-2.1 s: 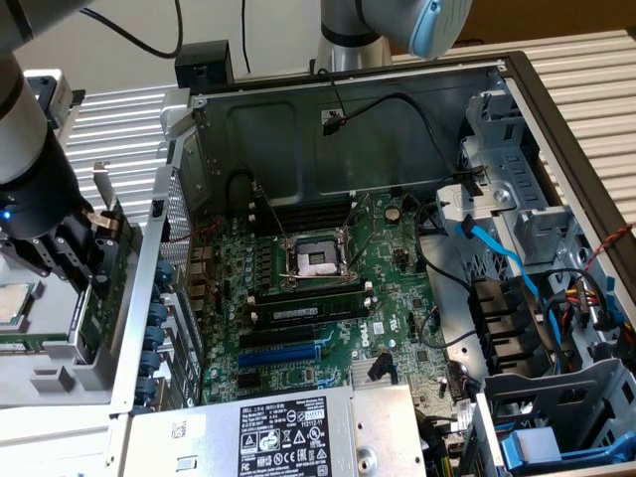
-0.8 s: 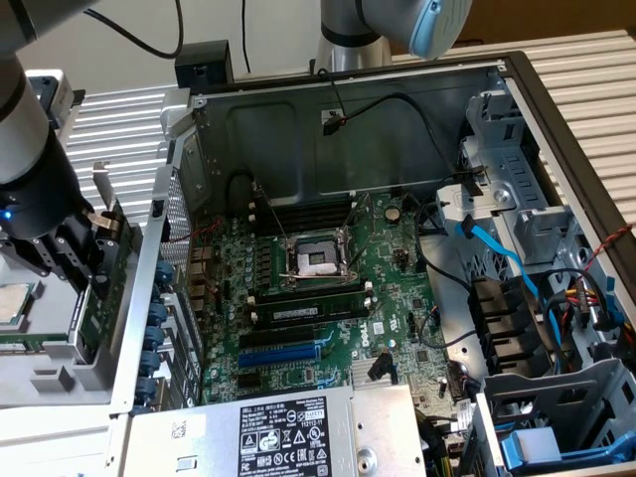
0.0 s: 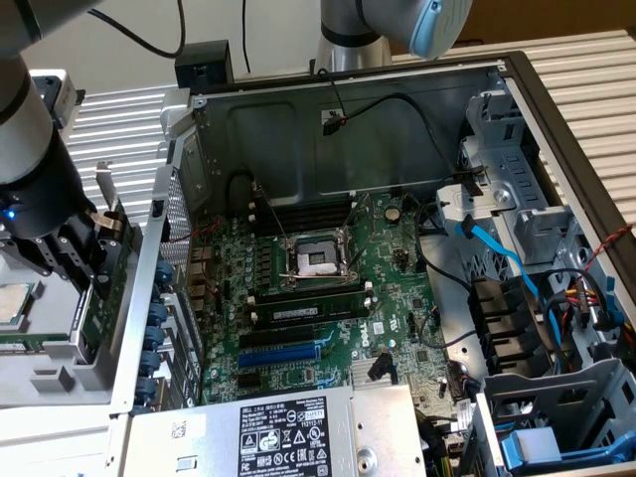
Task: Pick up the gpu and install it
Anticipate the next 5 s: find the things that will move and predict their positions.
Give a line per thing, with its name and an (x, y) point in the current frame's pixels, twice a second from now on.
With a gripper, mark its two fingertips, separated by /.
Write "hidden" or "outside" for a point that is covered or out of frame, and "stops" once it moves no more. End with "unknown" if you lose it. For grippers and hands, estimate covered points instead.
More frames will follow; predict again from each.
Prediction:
green graphics card: (103, 275) (103, 275) (103, 275) (103, 275) (103, 275) (103, 275) (103, 275) (103, 275) (101, 272) (98, 267) (96, 263)
black two-finger gripper: (85, 296)/(103, 296) (85, 296)/(103, 296) (85, 296)/(103, 296) (85, 296)/(103, 296) (85, 296)/(103, 296) (85, 296)/(103, 296) (85, 296)/(103, 296) (85, 296)/(103, 296) (83, 292)/(101, 292) (80, 287)/(99, 287) (78, 281)/(96, 281)

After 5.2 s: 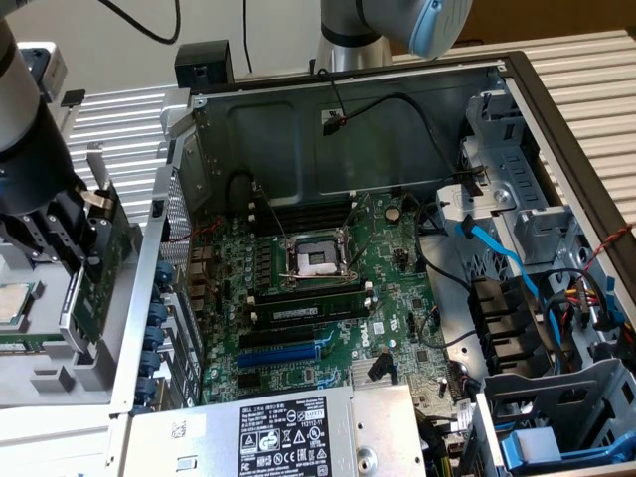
green graphics card: (94, 261) (89, 248) (83, 236) (77, 223) (71, 209) (65, 194) (61, 179) (57, 163) (53, 150) (51, 143) (50, 135)
black two-finger gripper: (77, 279)/(95, 279) (70, 266)/(90, 266) (64, 254)/(84, 254) (58, 241)/(79, 241) (52, 226)/(73, 226) (45, 211)/(67, 211) (39, 195)/(62, 195) (33, 179)/(57, 179) (28, 166)/(52, 166) (26, 160)/(51, 160) (25, 152)/(50, 152)

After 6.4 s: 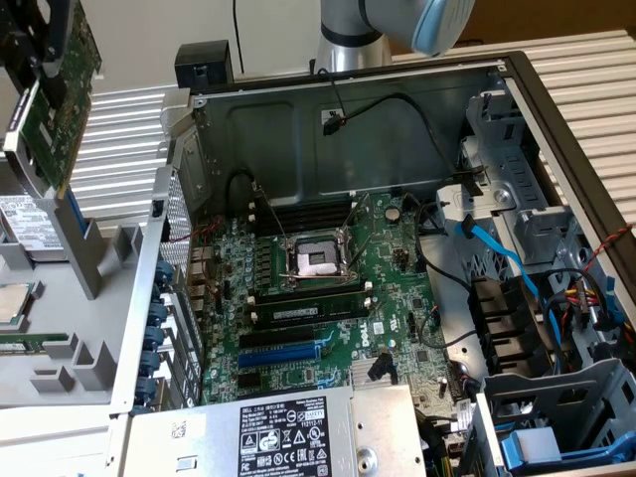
green graphics card: (55, 97) (59, 91) (65, 86) (79, 83) (96, 80) (115, 78) (134, 77) (151, 75) (169, 74) (183, 73) (198, 72)
black two-finger gripper: (30, 105)/(56, 104) (35, 98)/(61, 97) (42, 95)/(68, 94) (58, 91)/(84, 90) (77, 88)/(102, 87) (96, 85)/(122, 84) (116, 82)/(141, 81) (136, 80)/(160, 79) (153, 78)/(178, 77) (169, 76)/(193, 75) (184, 74)/(208, 73)

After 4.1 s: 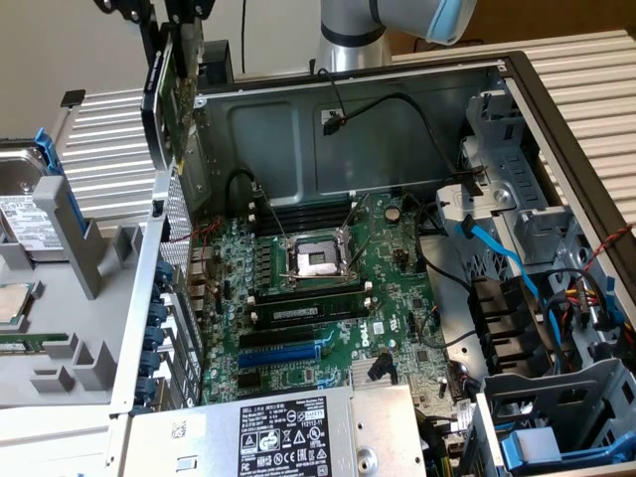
green graphics card: (172, 74) (186, 73) (201, 72) (217, 71) (227, 70) (235, 69) (243, 69) (252, 68) (263, 67) (273, 66) (284, 65)
black two-finger gripper: (157, 78)/(182, 77) (172, 76)/(196, 75) (188, 74)/(212, 73) (205, 73)/(230, 72) (215, 72)/(239, 71) (222, 71)/(247, 70) (230, 70)/(254, 69) (239, 69)/(263, 68) (249, 68)/(274, 67) (260, 67)/(284, 66) (270, 66)/(295, 65)

